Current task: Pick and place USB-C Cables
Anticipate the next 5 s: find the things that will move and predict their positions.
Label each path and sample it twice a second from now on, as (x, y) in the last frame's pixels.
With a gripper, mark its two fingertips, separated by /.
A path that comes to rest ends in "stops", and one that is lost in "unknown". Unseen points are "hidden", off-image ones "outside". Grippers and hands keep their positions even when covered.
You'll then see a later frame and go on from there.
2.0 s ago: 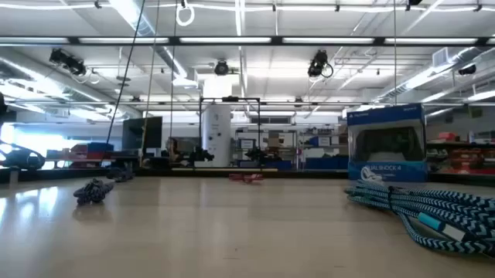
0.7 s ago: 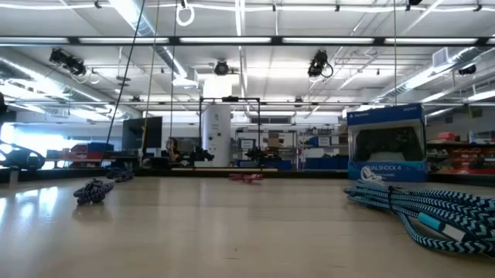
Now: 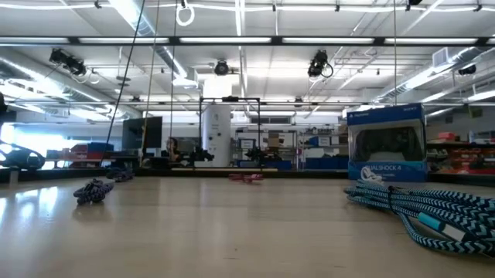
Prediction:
robot's left gripper: outside outside outside outside (171, 24)/(170, 22) (178, 85)/(177, 84) (196, 85)/(197, 81) (201, 115)/(202, 113) (207, 111)/(211, 107) (203, 114)/(203, 111) (125, 124)/(94, 120)
robot's right gripper: outside outside outside outside (336, 23)/(335, 26) (308, 68)/(308, 69) (294, 80)/(296, 84) (279, 81)/(284, 90) (275, 72)/(280, 80) stops

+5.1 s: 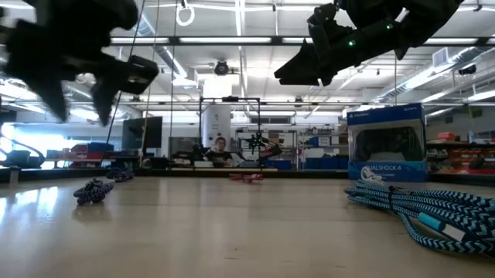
purple braided cable bundle: (93, 192) (93, 192) (102, 186) (138, 145) (119, 73) (54, 44) hidden hidden hidden hidden hidden
robot's left gripper: (105, 129)/(66, 125) (118, 173)/(84, 177) (105, 197)/(76, 200) (139, 144)/(137, 144) (105, 72)/(103, 71) outside outside outside outside outside (14, 53)/(5, 50)
robot's right gripper: (275, 75)/(280, 82) (274, 72)/(280, 80) (277, 79)/(282, 87) (277, 79)/(282, 86) (278, 81)/(283, 88) (278, 81)/(283, 89) (277, 80)/(283, 89) (277, 79)/(283, 88) (277, 76)/(282, 86) (278, 74)/(282, 85) (276, 62)/(279, 75)

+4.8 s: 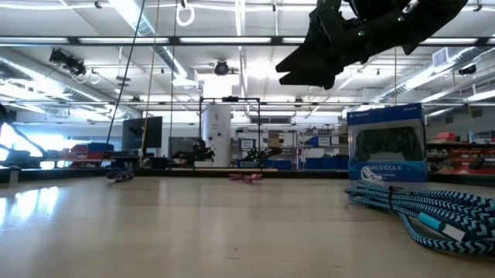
robot's left gripper: outside (137, 80)/(134, 81) (222, 103)/(220, 102) (235, 123)/(228, 126) (237, 134)/(229, 140) (204, 150)/(198, 153) (150, 135)/(154, 138) (152, 119)/(161, 120) (115, 155)/(128, 158) (121, 162)/(137, 164) (114, 183)/(131, 183)
robot's right gripper: (276, 69)/(280, 81) (288, 54)/(289, 68) (318, 57)/(316, 73) (315, 37)/(312, 55) (307, 30)/(304, 45) (306, 34)/(304, 47) (310, 36)/(308, 52) (320, 33)/(315, 52) (318, 31)/(313, 49) (314, 19)/(309, 37) (324, 5)/(314, 27)

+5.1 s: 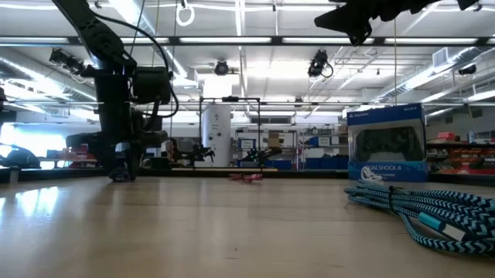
dark blue cable bundle: (120, 175) (141, 160) (172, 118) (94, 72) (19, 75) hidden hidden hidden hidden hidden hidden
robot's left gripper: (113, 183)/(130, 183) (130, 180)/(132, 180) (170, 119)/(171, 119) (59, 54)/(61, 53) outside outside outside outside outside outside outside
robot's right gripper: (328, 0)/(317, 24) (336, 5)/(322, 28) (333, 6)/(322, 30) (333, 5)/(321, 29) (335, 1)/(323, 26) outside/(332, 16) outside/(335, 13) outside/(335, 13) outside/(335, 14) outside/(329, 5) outside/(321, 12)

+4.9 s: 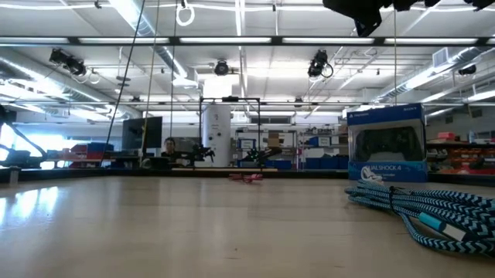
teal and black braided cable: (427, 215) (427, 215) (427, 215) (427, 215) (424, 215) (323, 176) (240, 125) (224, 29) (237, 7) (257, 4) (272, 2)
robot's left gripper: outside (138, 38)/(138, 26) outside (262, 37)/(261, 28) (259, 30)/(258, 19) (258, 35)/(257, 25) outside outside (220, 19)/outside outside outside
robot's right gripper: outside/(324, 7) (330, 21)/(317, 41) (352, 65)/(328, 83) (405, 145)/(354, 148) (383, 206)/(336, 196) (336, 181)/(333, 180) (296, 110)/(296, 110) (298, 34)/(297, 34) outside outside outside

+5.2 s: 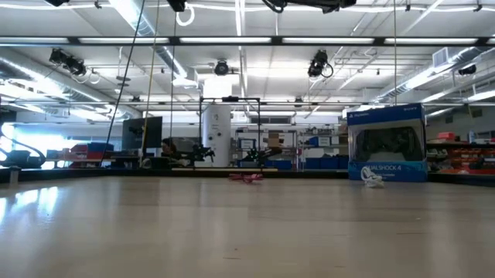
robot's right gripper: outside outside outside/(279, 1) outside/(284, 0) outside outside outside outside outside outside outside/(300, 0)

